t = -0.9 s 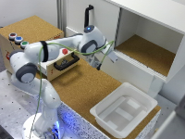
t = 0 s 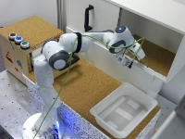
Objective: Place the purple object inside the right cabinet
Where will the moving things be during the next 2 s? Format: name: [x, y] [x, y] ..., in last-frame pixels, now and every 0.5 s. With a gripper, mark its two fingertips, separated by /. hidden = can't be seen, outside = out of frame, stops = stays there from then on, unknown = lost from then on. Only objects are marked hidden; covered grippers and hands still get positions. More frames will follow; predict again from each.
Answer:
gripper: [138, 56]/[135, 54] [143, 56]/[139, 54] [144, 56]/[136, 51] [130, 61]/[121, 56] [111, 66]/[103, 61]

